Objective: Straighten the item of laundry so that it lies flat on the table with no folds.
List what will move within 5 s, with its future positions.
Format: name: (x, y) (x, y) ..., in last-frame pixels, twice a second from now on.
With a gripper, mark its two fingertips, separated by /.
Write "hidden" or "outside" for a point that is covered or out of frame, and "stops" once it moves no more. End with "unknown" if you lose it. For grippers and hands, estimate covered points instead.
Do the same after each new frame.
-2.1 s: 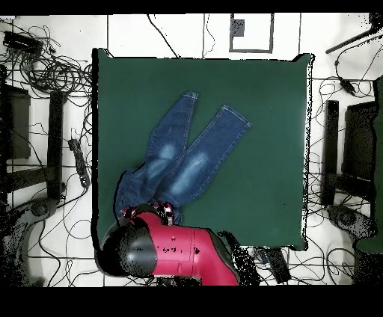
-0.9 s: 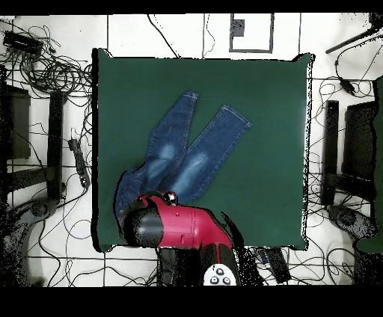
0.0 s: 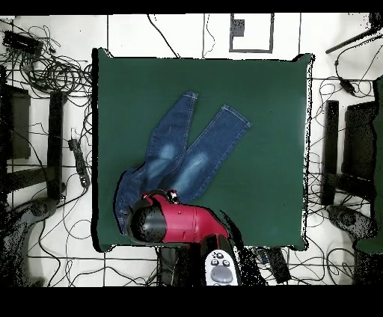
gripper: (160, 192)/(172, 191) (160, 193)/(172, 192) (162, 192)/(174, 191) (166, 191)/(178, 191) (166, 192)/(178, 191) (168, 190)/(180, 190) (172, 183)/(184, 183) (166, 191)/(178, 190) (161, 195)/(173, 195) stops

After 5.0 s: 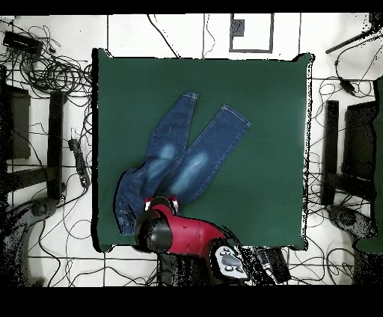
gripper: (159, 196)/(171, 196) (161, 196)/(173, 195) (169, 192)/(181, 192) (171, 183)/(183, 183) (175, 167)/(186, 168) (188, 156)/(200, 158) (197, 154)/(208, 156) (195, 153)/(206, 154) (194, 153)/(206, 154) (198, 154)/(209, 155) (202, 155)/(214, 156)

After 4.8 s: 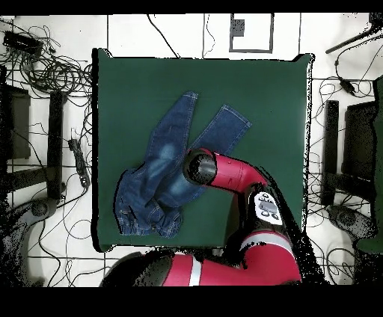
gripper: (202, 154)/(213, 155) (203, 154)/(214, 156) (203, 154)/(214, 155) (203, 153)/(214, 155) (203, 153)/(214, 154) (212, 152)/(213, 153) stops

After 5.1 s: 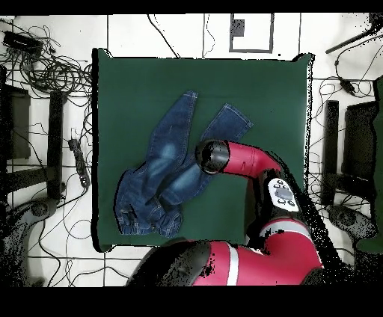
blue jeans: (175, 168) (175, 168) (175, 168) (175, 168) (175, 168) (175, 168) (175, 167) (176, 167) (183, 162) (192, 153) (199, 146)
gripper: (212, 152)/(212, 152) (212, 152)/(212, 152) (213, 152)/(213, 152) (213, 152)/(213, 152) (213, 151)/(213, 151) (213, 151)/(213, 151) (213, 151)/(213, 151) (215, 151)/(215, 151) (229, 139)/(229, 139) (244, 126)/(244, 126) (254, 122)/(254, 122)

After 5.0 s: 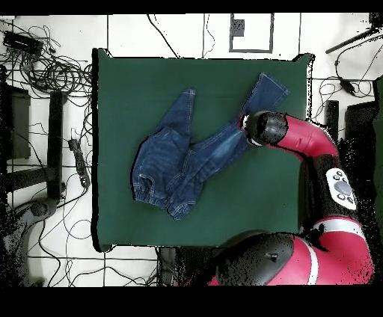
gripper: (254, 122)/(254, 122) (250, 119)/(259, 121) (249, 118)/(260, 120) (249, 118)/(260, 120) (248, 114)/(260, 115) (239, 111)/(251, 111) (218, 113)/(230, 113) (208, 113)/(219, 112) (204, 112)/(216, 111) (194, 111)/(206, 110) (179, 118)/(190, 117)

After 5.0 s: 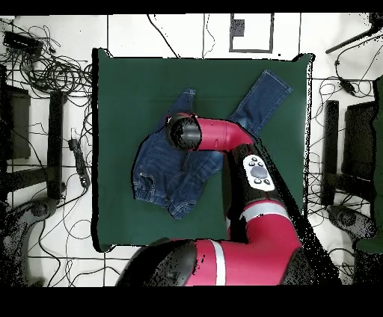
blue jeans: (201, 144) (200, 144) (200, 143) (200, 143) (200, 143) (200, 142) (199, 140) stops
gripper: (178, 118)/(189, 117) (169, 123)/(180, 122) (174, 119)/(181, 119) (178, 118)/(178, 118) (178, 115)/(178, 115) (177, 112)/(177, 112) (175, 103)/(175, 103) (174, 99)/(174, 99) (174, 95)/(174, 95) (176, 91)/(176, 91) (176, 86)/(176, 86)

